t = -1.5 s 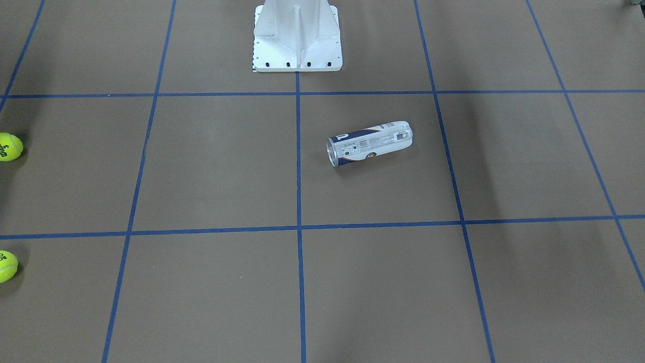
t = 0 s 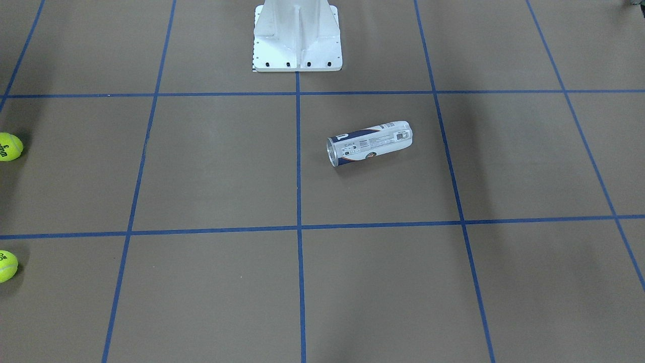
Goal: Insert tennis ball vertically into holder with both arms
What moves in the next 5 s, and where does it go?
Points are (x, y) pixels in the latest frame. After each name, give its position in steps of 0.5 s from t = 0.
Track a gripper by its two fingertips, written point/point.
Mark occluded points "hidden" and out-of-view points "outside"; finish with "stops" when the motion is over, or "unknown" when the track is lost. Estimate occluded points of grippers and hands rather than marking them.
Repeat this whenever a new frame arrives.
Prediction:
robot's left gripper: outside outside (625, 223)/(578, 191) (472, 226)/(440, 192) (376, 189)/(359, 157) (344, 167)/(333, 137) (341, 164)/(331, 136) (341, 165)/(331, 137) stops

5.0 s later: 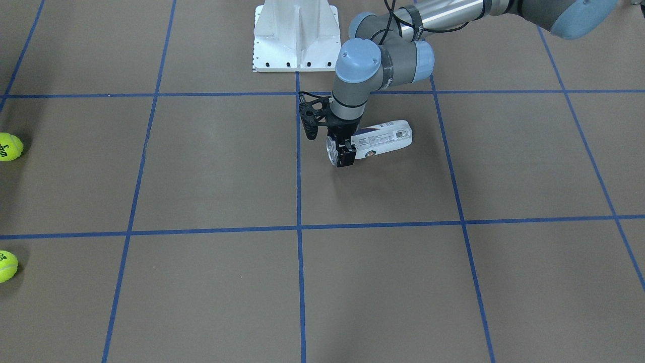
white tennis ball can: (370, 142) (359, 134) (348, 127) (334, 128) (317, 138) (300, 148) (292, 156) (292, 161) (293, 166) (295, 168) (298, 167)
robot's left gripper: (340, 167)/(331, 141) (339, 166)/(331, 145) (323, 154)/(315, 131) (293, 134)/(280, 109) (272, 134)/(252, 106) (285, 149)/(256, 120) (299, 176)/(272, 146) (298, 184)/(275, 157) (295, 181)/(274, 154) (299, 181)/(275, 151) (304, 180)/(278, 150)

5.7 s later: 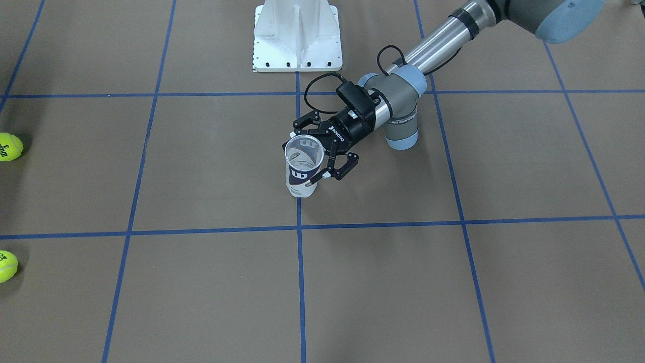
yellow tennis ball: (8, 147) (8, 147) (8, 147) (8, 147) (8, 147) (8, 147) (8, 147) (10, 149) (16, 152) (53, 156) (103, 159)
robot's left gripper: (309, 181)/(284, 150) (306, 179)/(280, 149) (299, 173)/(275, 143) stops
robot's right gripper: outside outside outside outside outside (6, 141)/outside (16, 142)/outside (23, 143)/outside (30, 148)/(2, 150) (47, 167)/(20, 171) (88, 173)/(58, 174)

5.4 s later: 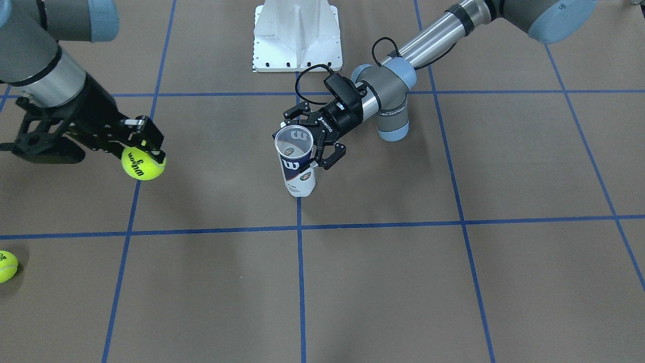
yellow tennis ball: (143, 161) (212, 148) (281, 135) hidden hidden hidden hidden hidden hidden hidden hidden
robot's right gripper: (161, 163)/(131, 162) (266, 149)/(233, 144) (313, 144)/(281, 136) (315, 138)/(284, 130) (317, 133)/(277, 123) (319, 132)/(274, 121) (302, 134)/(257, 125) (224, 164)/(176, 163) (116, 208)/(62, 213) (33, 273)/outside (8, 275)/outside

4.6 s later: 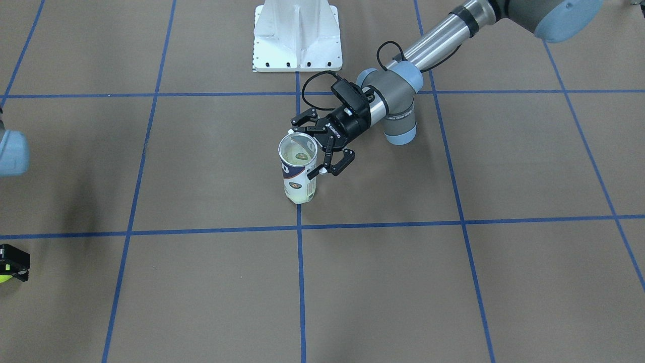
yellow tennis ball: (3, 266) (3, 266) (3, 266) (3, 268) (2, 276) (49, 264) (122, 227) (210, 171) (244, 152) (278, 133) (294, 135)
robot's right gripper: (26, 276)/outside (9, 273)/outside (22, 261)/outside (21, 257)/outside (17, 268)/outside (55, 265)/(20, 272) (149, 237)/(120, 238) (238, 174)/(206, 171) (287, 139)/(255, 135) (309, 133)/(277, 129) (318, 136)/(275, 131)

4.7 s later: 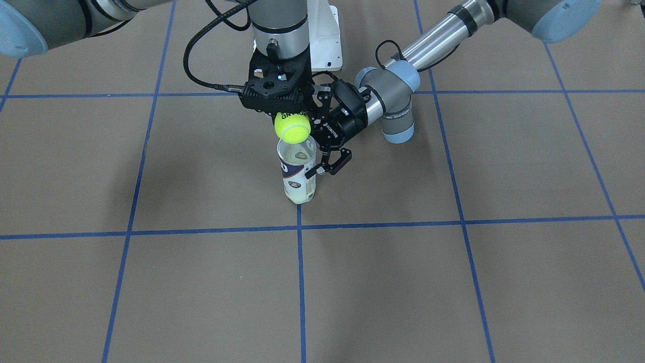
yellow tennis ball: (292, 125) (295, 141) (298, 157) (299, 165) stops
robot's left gripper: (304, 176)/(280, 147) (304, 176)/(280, 147) (304, 176)/(280, 147) (304, 176)/(280, 147) (311, 172)/(288, 141) (326, 162)/(302, 131) (358, 166)/(333, 134) (437, 204)/(404, 174) (541, 232)/(501, 198) outside/(605, 210) outside
robot's right gripper: (313, 135)/(280, 131) (320, 136)/(274, 130) (310, 142)/(264, 138) (229, 179)/(178, 180) (123, 208)/(67, 216) (59, 236)/(1, 247) outside outside outside outside outside

